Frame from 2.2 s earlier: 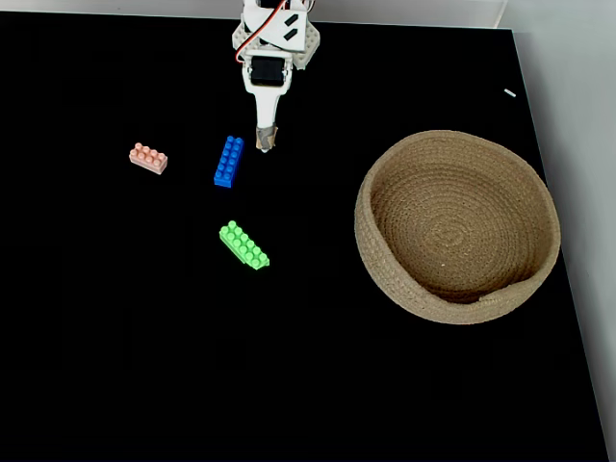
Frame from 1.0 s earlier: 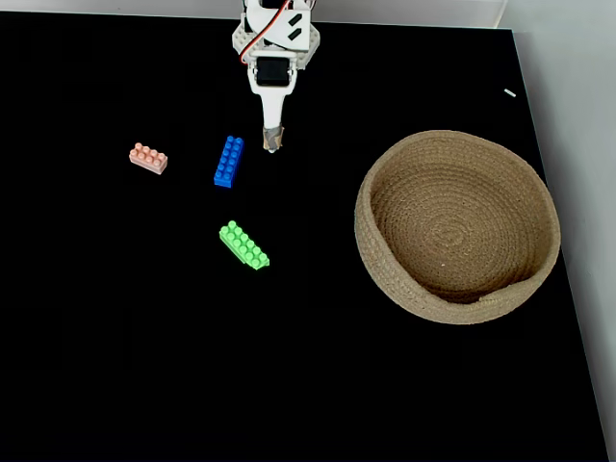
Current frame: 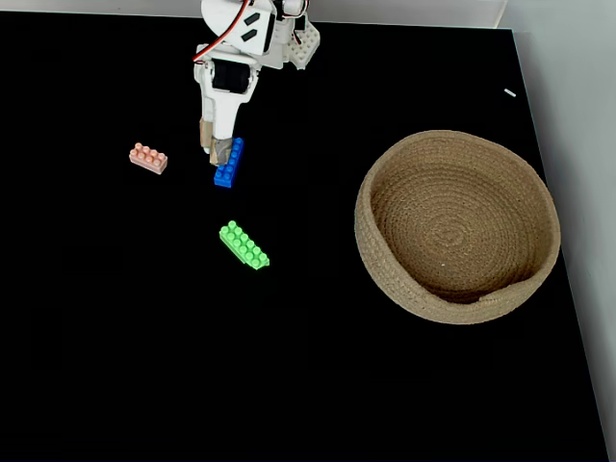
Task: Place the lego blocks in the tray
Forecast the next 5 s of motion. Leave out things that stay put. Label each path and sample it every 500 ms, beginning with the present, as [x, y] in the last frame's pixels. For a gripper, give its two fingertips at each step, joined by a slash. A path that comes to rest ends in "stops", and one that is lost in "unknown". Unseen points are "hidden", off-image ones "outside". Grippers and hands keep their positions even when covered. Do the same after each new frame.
blue lego block: [228, 161] [228, 161] [228, 161] [228, 161] [238, 160] [261, 159] [285, 158] [376, 158] [445, 174] [458, 213] [458, 213]
white robot gripper: [218, 165]/[207, 151] [224, 176]/[196, 150] [252, 172]/[209, 141] [260, 169]/[214, 137] [262, 170]/[221, 140] [281, 170]/[251, 143] [299, 169]/[281, 147] [390, 167]/[371, 148] [428, 173]/[414, 159] [364, 195]/[364, 185] [207, 222]/[260, 189]

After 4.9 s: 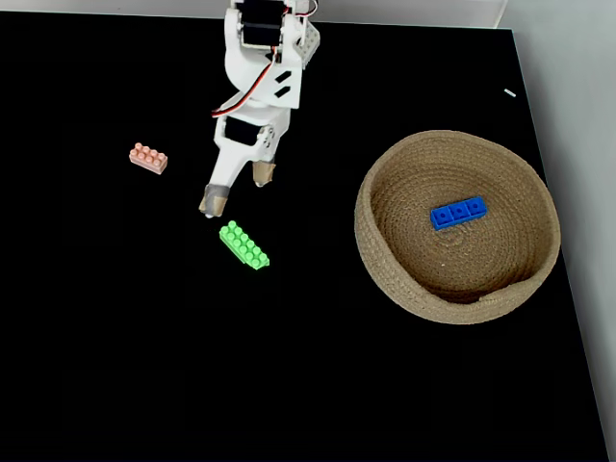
blue lego block: [458, 213] [458, 213] [458, 213] [458, 213] [458, 213] [463, 224] [463, 223] [461, 218] stops
green lego block: [244, 245] [244, 245] [279, 231] [324, 213] [368, 194] [423, 192] [435, 200] stops
white robot gripper: [210, 216]/[262, 185] [195, 248]/[251, 208] [238, 241]/[281, 206] [296, 225]/[320, 197] [353, 208]/[359, 188] [433, 201]/[420, 177] [370, 214]/[371, 180] [258, 210]/[278, 168] [167, 191]/[196, 144] [131, 186]/[163, 145] [138, 172]/[155, 148]

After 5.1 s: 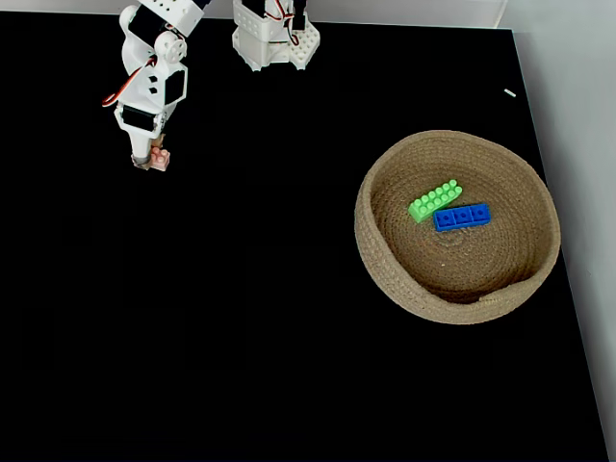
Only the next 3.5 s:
pink lego block: [151, 157] [230, 155] [405, 167] [418, 225] [427, 268] stops
white robot gripper: [141, 168]/[154, 148] [223, 169]/[232, 148] [407, 177]/[395, 159] [434, 194]/[416, 181] [376, 186]/[369, 174] [278, 162]/[278, 156] [251, 152]/[251, 148] [248, 149]/[248, 145]

